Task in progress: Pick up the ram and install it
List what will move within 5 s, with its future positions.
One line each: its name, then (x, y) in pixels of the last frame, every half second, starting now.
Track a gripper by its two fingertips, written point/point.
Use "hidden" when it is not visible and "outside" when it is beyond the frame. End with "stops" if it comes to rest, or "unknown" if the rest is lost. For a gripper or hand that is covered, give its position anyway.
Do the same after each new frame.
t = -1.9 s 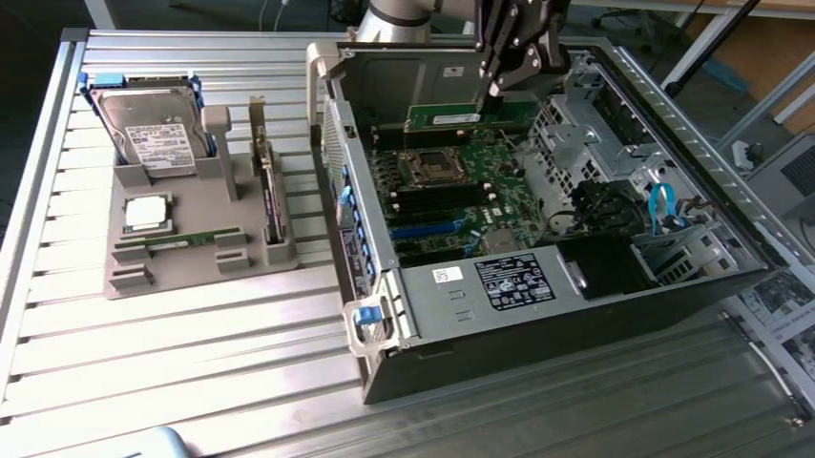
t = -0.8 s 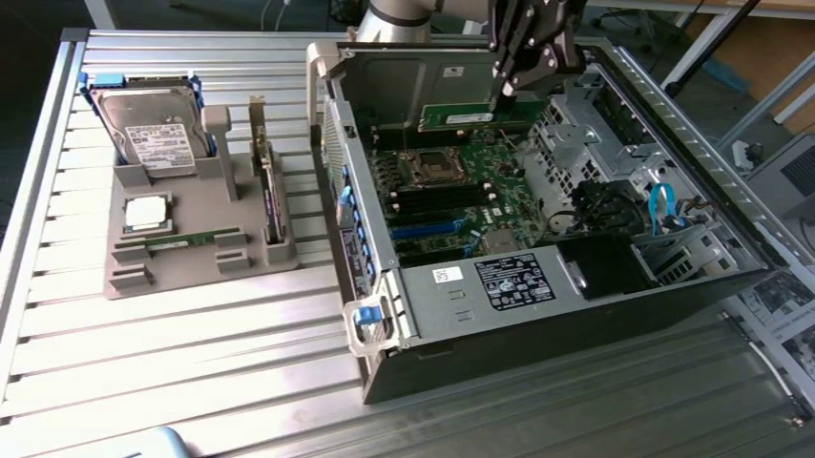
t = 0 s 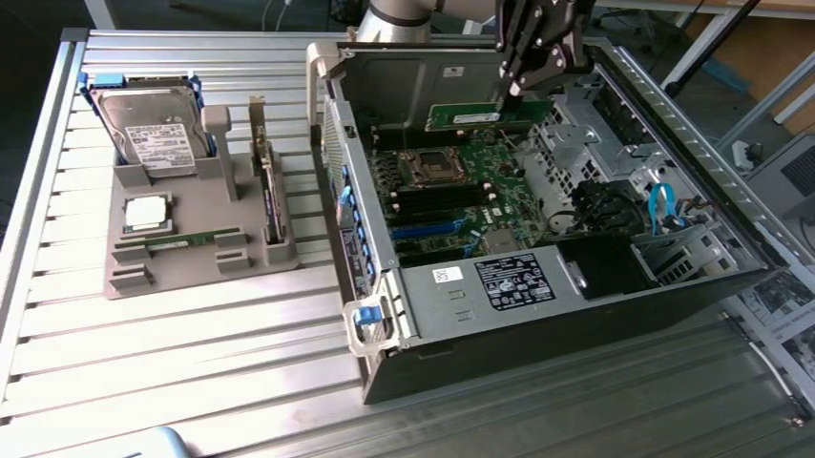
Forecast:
green RAM stick: (490, 114) (494, 114) (499, 114) (504, 114) (513, 114) (523, 113) (532, 112) (537, 106) (542, 101) (547, 95) (549, 88)
gripper: (504, 108)/(505, 109) (508, 108)/(509, 109) (512, 107)/(513, 109) (519, 107)/(520, 108) (528, 106)/(529, 108) (538, 106)/(539, 107) (549, 104)/(550, 105) (556, 99)/(557, 101) (559, 94)/(560, 96) (564, 88)/(565, 89) (566, 81)/(567, 82)

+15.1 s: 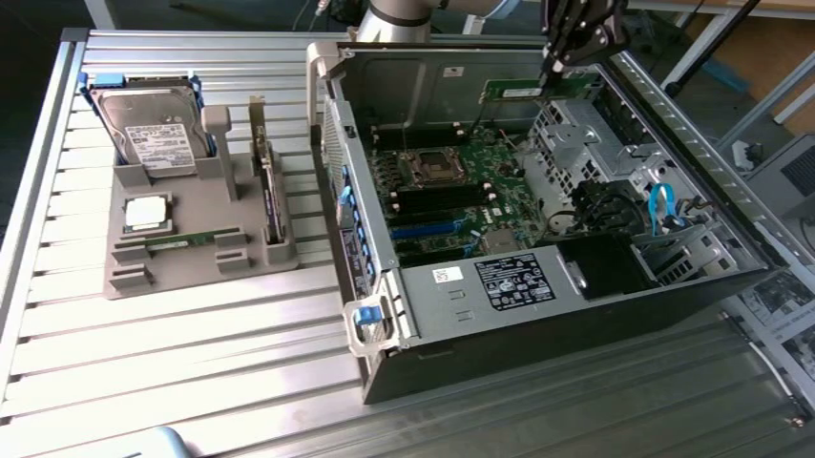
green RAM stick: (535, 90) (534, 92) (533, 93) (532, 93) (531, 94) (530, 96) (528, 98) (527, 100) stops
gripper: (547, 83)/(548, 84) (546, 84)/(547, 85) (546, 85)/(546, 86) (544, 86)/(545, 87) (543, 87)/(544, 89) (542, 90)/(543, 91) (542, 91)/(542, 92) (541, 93)/(542, 94) stops

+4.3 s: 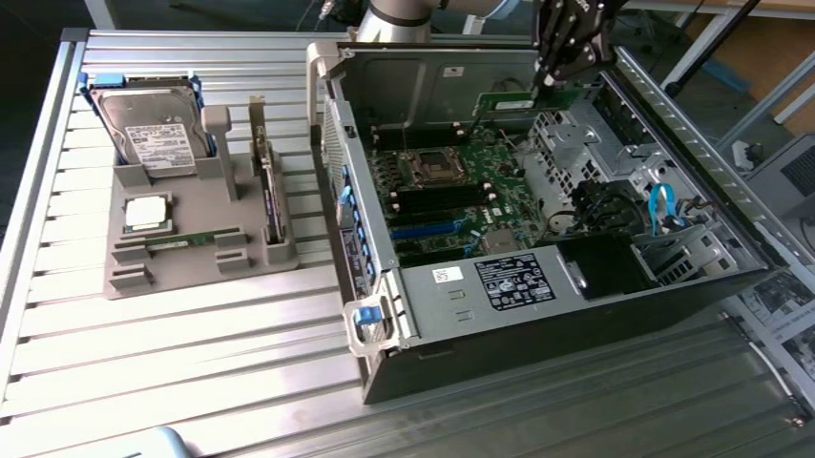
green RAM stick: (526, 103) (525, 105) (524, 107) (523, 109) (522, 111) (521, 113) (519, 114) stops
gripper: (539, 96)/(540, 97) (538, 98)/(539, 99) (538, 99)/(538, 100) (536, 102)/(537, 103) (535, 104)/(536, 105) (534, 106)/(535, 107) (533, 108)/(534, 109) (532, 109)/(533, 110) stops

